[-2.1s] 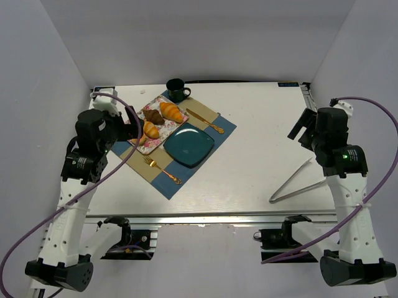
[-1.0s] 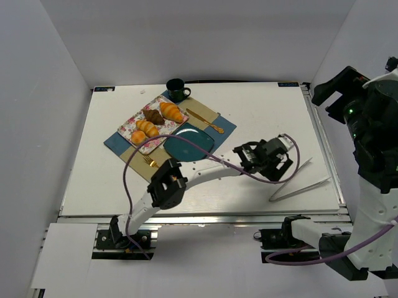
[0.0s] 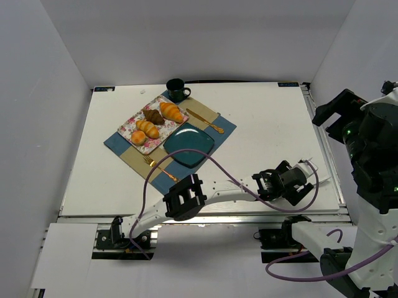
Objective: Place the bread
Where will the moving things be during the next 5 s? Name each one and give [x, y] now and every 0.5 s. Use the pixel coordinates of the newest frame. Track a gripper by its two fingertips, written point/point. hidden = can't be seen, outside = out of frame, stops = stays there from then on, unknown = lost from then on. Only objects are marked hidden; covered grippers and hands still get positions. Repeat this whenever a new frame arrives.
metal tongs: [298, 184] [298, 184] [298, 184] [296, 181] [289, 172] [248, 143] [183, 123] [143, 131] [141, 140] [139, 143] [142, 148]
robot's left gripper: [282, 178]/[298, 194] [277, 183]/[292, 199] [280, 181]/[295, 197] [282, 179]/[292, 190] [275, 174]/[284, 183] [239, 126]/[253, 132] [167, 115]/[181, 113] [132, 133]/[145, 127] [133, 143]/[146, 137] [133, 145]/[144, 140] [136, 148]/[145, 144]
robot's right gripper: [318, 107]/[343, 121] [317, 110]/[342, 123] [315, 110]/[340, 124] [314, 110]/[339, 123] [314, 102]/[337, 116] [311, 86]/[333, 102] [305, 79]/[325, 94] [290, 88]/[309, 101] [288, 88]/[306, 101] stops

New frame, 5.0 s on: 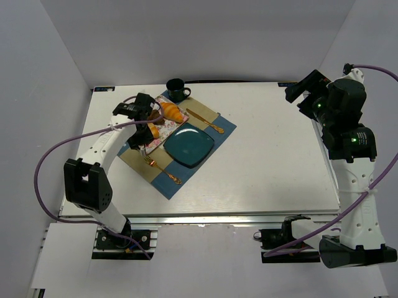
metal tongs: [142, 148] [143, 148] [142, 137] [161, 139] [181, 141] [184, 142] [177, 141] [153, 135] [154, 134] [153, 134] [148, 136]
round bread bun: hidden hidden hidden hidden [192, 136] [203, 138] stops
robot's left gripper: [135, 148]/[145, 144] [138, 148]/[144, 145] [136, 137]/[142, 135] [152, 135]/[158, 133] [181, 139]/[186, 138] [184, 140]/[189, 138] [178, 138]/[184, 137] [148, 137]/[157, 132] [148, 137]/[159, 132] [149, 139]/[159, 133] [144, 139]/[150, 135]

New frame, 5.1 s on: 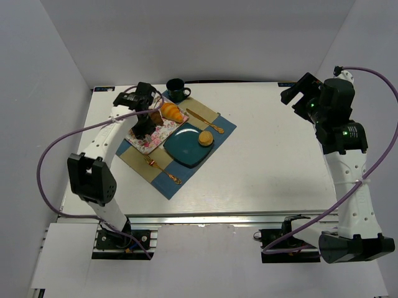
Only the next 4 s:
metal tongs: [147, 136] [158, 139] [179, 147] [186, 145] [210, 131] [254, 147] [285, 166] [288, 177] [289, 183]
striped oblong bread roll: [141, 129] hidden [185, 141] stops
robot's left gripper: [142, 138]/[149, 134] [163, 140]/[170, 139] [174, 152]/[183, 151] [173, 148]/[186, 147] [183, 132]/[194, 131] [244, 146]/[253, 151] [275, 164]/[282, 173] [274, 176]/[282, 187] [275, 175]/[286, 192]
robot's right gripper: [283, 92]/[301, 105] [283, 92]/[301, 105] [285, 95]/[304, 108] [285, 96]/[304, 109] [287, 95]/[306, 108] [316, 53]/[334, 70] [309, 69]/[328, 85] [308, 79]/[328, 95] [309, 80]/[330, 96]

